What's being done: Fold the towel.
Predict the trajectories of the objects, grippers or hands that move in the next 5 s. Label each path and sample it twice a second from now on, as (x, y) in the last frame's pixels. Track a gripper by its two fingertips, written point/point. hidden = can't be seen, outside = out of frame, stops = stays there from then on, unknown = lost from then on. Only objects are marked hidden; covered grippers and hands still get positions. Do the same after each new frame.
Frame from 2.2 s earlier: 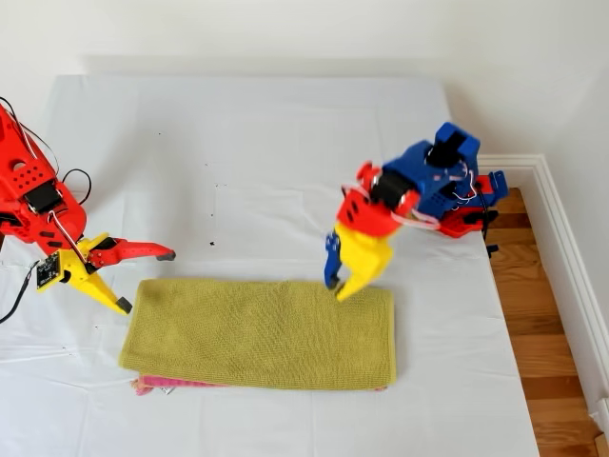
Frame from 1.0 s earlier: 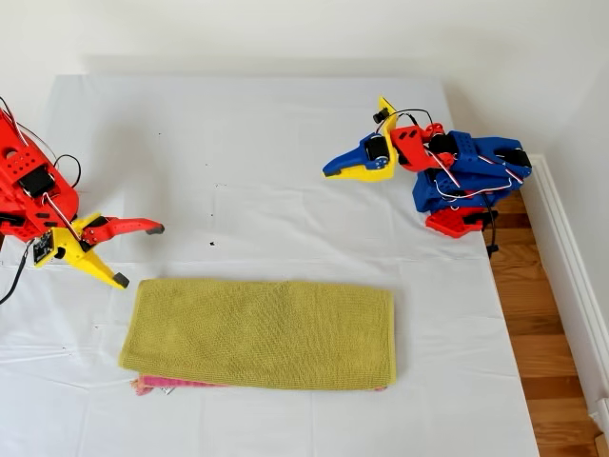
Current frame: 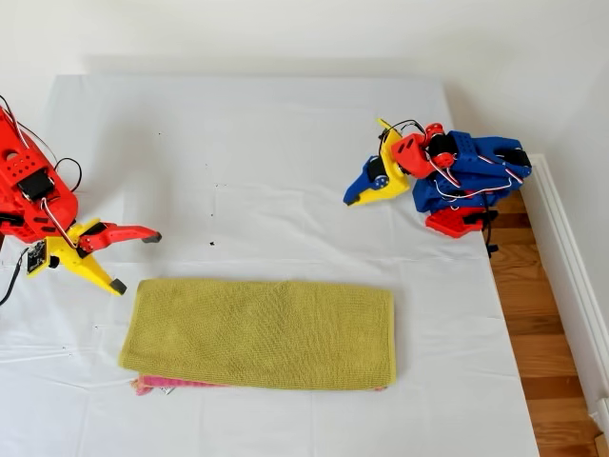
left gripper: (159, 238)/(124, 291) (160, 234)/(128, 289) (147, 257)/(130, 290) (132, 288)/(127, 293) (115, 296)/(109, 300) (95, 319)/(89, 323) (102, 330)/(93, 325) (115, 351)/(82, 332) (134, 331)/(94, 322) (158, 313)/(110, 313) (174, 310)/(123, 313)
right gripper: (344, 201)/(348, 205) (349, 203)/(354, 207) (354, 206)/(359, 209) stops

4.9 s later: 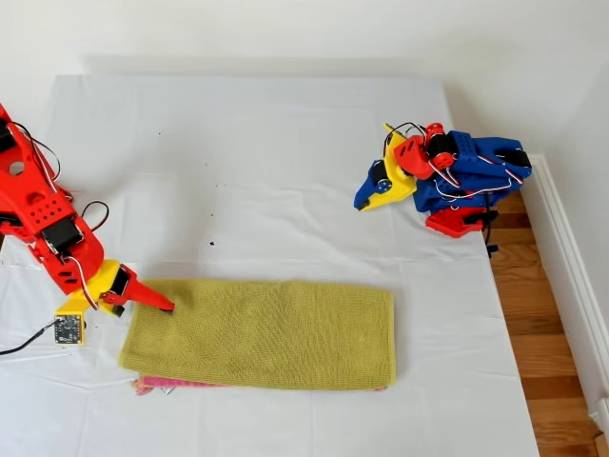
green towel with pink trim: (261, 334) (261, 334) (261, 334) (261, 334) (253, 328) (217, 298) (171, 279) (168, 277) (181, 280) (217, 285) (244, 290)
left gripper: (171, 309)/(121, 313) (185, 313)/(130, 313) (188, 317)/(135, 312) (179, 320)/(143, 312) (169, 308)/(155, 303) (138, 268)/(131, 266) (92, 248)/(84, 245) (112, 245)/(105, 243) (179, 250)/(171, 249) (238, 269)/(231, 267) (285, 276)/(275, 273)

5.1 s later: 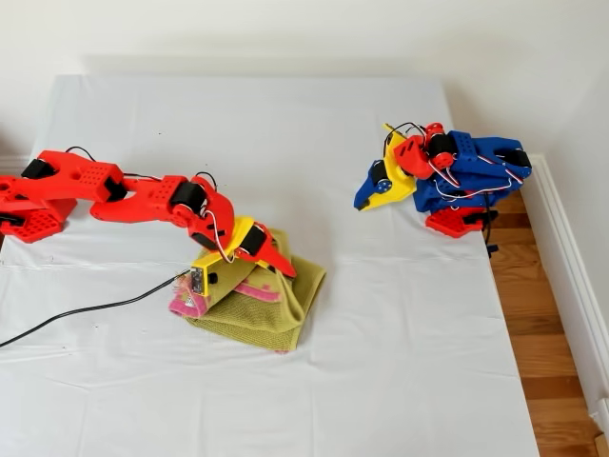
left gripper: (294, 277)/(284, 274) (302, 283)/(276, 275) (300, 273)/(287, 254) (287, 215)/(289, 205) (256, 166)/(259, 157) (216, 176)/(219, 169) (176, 186)/(178, 181) (156, 196)/(157, 194) (142, 206)/(140, 209) (136, 210)/(133, 214) (137, 210)/(134, 214)

